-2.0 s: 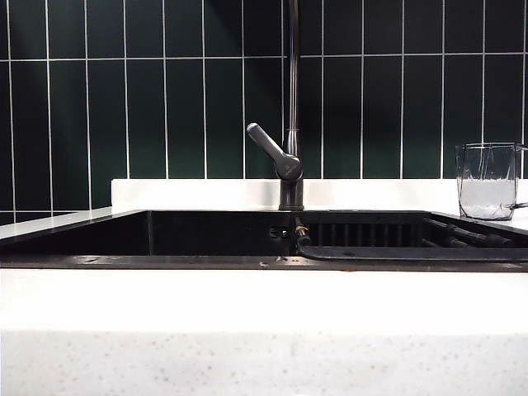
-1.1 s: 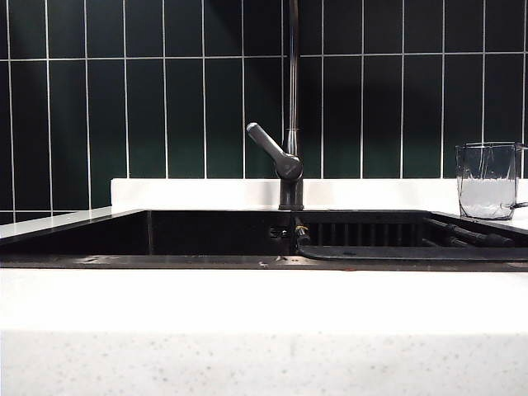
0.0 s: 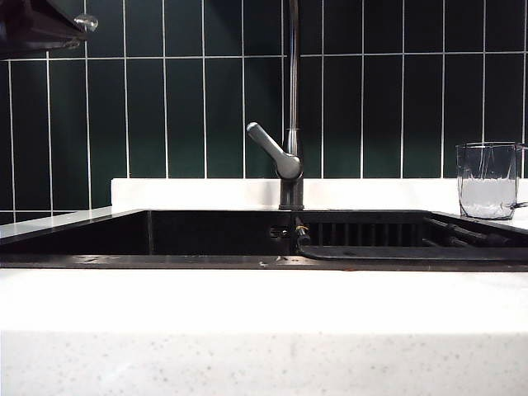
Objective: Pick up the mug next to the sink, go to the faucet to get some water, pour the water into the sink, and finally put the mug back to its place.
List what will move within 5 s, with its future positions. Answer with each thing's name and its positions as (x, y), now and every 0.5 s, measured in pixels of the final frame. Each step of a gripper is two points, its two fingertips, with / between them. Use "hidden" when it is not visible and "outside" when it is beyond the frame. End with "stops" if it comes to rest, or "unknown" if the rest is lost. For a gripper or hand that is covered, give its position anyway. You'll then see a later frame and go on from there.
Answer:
robot's left gripper: (74, 31)/(82, 26) (79, 19)/(87, 14) (80, 17)/(87, 13) (82, 15)/(89, 11) (82, 13)/(89, 8) (84, 10)/(92, 6) (85, 10)/(93, 6) (88, 9)/(96, 4) stops
robot's right gripper: outside outside (523, 158)/outside outside outside outside (524, 184)/outside outside outside outside outside

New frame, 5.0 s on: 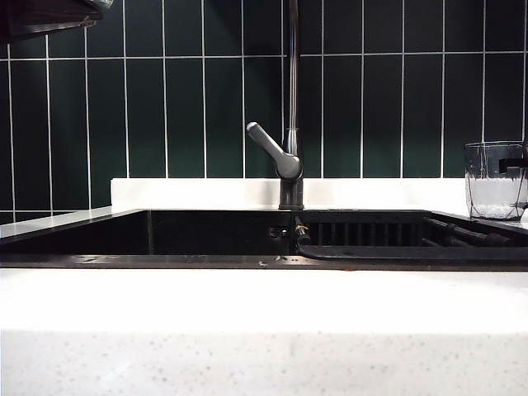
clear glass mug: (497, 181) (498, 180) (498, 150) (402, 120) (331, 101) (301, 57) (284, 52) (276, 39) (272, 23) (273, 14) (276, 11)
robot's left gripper: (92, 7)/(99, 3) (92, 8)/(99, 3) (98, 32)/(105, 28) (102, 44)/(109, 41) (102, 54)/(109, 50) (104, 56)/(111, 53) (125, 76)/(132, 73) (141, 89)/(147, 87) (143, 89)/(149, 86) (145, 92)/(152, 90) (203, 105)/(207, 103)
robot's right gripper: outside outside outside (427, 118)/(429, 118) (352, 113)/(354, 114) (326, 72)/(327, 73) (304, 72)/(305, 72) (294, 57)/(295, 58) (293, 40)/(294, 41) (294, 28)/(295, 29) (298, 24)/(300, 25)

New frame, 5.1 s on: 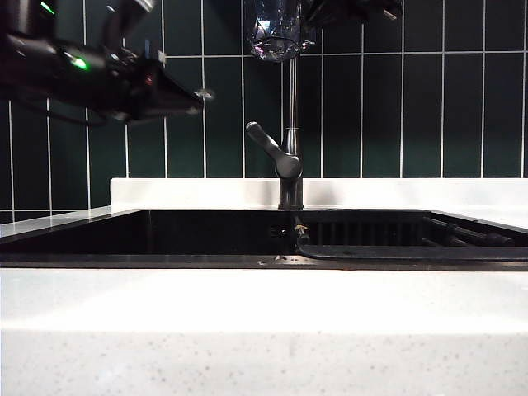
robot's left gripper: (206, 107)/(210, 105) (212, 124)/(215, 121) (233, 130)/(235, 128) (244, 153)/(246, 150) (247, 143)/(251, 137) (264, 136)/(268, 130) (267, 134)/(268, 132) (267, 132)/(268, 132) (274, 131)/(275, 131) stops

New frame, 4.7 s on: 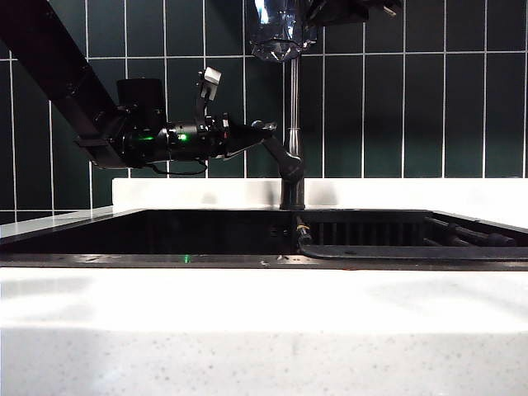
clear glass mug: (280, 12) (280, 12) (278, 12) (277, 13) (277, 15) (277, 16) (276, 16) (276, 17) (276, 17) (276, 21) (274, 25)
robot's left gripper: (274, 134)/(274, 133) (274, 133)/(274, 132) (270, 137)/(271, 137) (270, 136)/(271, 136) (271, 136)/(271, 136) (270, 136)/(271, 136) (273, 134)/(274, 133) (274, 134)/(275, 133) (268, 141)/(274, 138) (260, 145)/(266, 141) (249, 155)/(255, 151)
robot's right gripper: (298, 21)/(299, 22) (298, 22)/(299, 22) (298, 22)/(300, 23) (298, 26)/(299, 27) (297, 27)/(299, 28) (297, 28)/(298, 29) (296, 28)/(297, 29) (296, 28)/(297, 29) (296, 28)/(298, 29) (294, 37)/(296, 38) (295, 38)/(296, 38)

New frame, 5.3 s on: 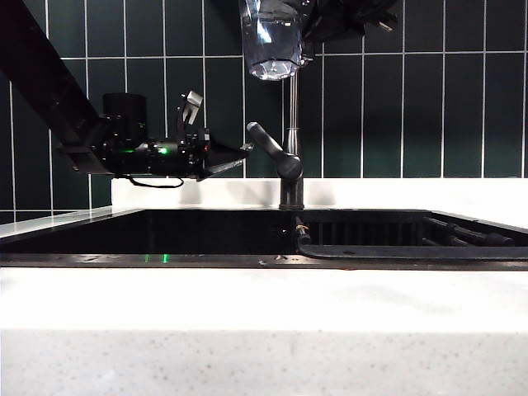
clear glass mug: (274, 26) (275, 27) (274, 32) (286, 64) (310, 82) (340, 115) (369, 138) (403, 141) (437, 151) (449, 139) (462, 137)
robot's left gripper: (245, 157)/(250, 152) (224, 152)/(232, 149) (180, 117)/(193, 115) (187, 85)/(197, 78) (187, 20)/(190, 5) (184, 1)/outside (192, 3)/outside (193, 17)/outside (193, 30)/(193, 8) stops
robot's right gripper: (294, 39)/(295, 39) (294, 42)/(295, 42) (292, 42)/(293, 43) (305, 74)/(306, 75) (328, 88)/(330, 89) (356, 111)/(358, 112) (380, 130)/(382, 130) (404, 124)/(406, 123) (432, 133)/(433, 132) (438, 121)/(439, 120) (444, 121)/(445, 120)

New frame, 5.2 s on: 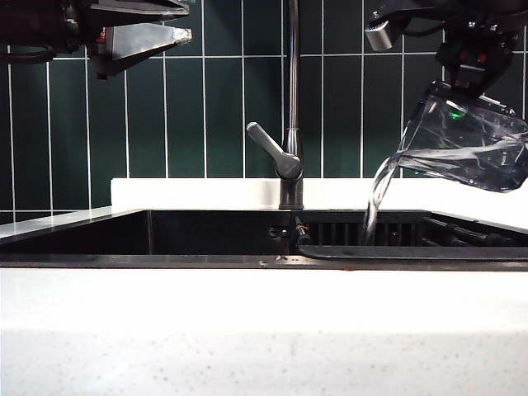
clear glass mug: (466, 137) (464, 121) (467, 114) (454, 107) (442, 97) (418, 94) (395, 80) (440, 52) (487, 80) (516, 106) (512, 137)
robot's left gripper: (193, 33)/(193, 11) (193, 37)/(193, 15) (197, 47)/(197, 24) (199, 50)/(199, 26) (199, 51)/(199, 27) (198, 52)/(200, 29) (197, 49)/(199, 32) outside outside outside outside
robot's right gripper: (446, 118)/(447, 117) (432, 97)/(432, 96) (431, 93)/(431, 91) (396, 87)/(396, 86) (396, 70)/(395, 68) (391, 62)/(391, 60) (391, 67)/(393, 66) (475, 36)/(477, 36) outside outside outside

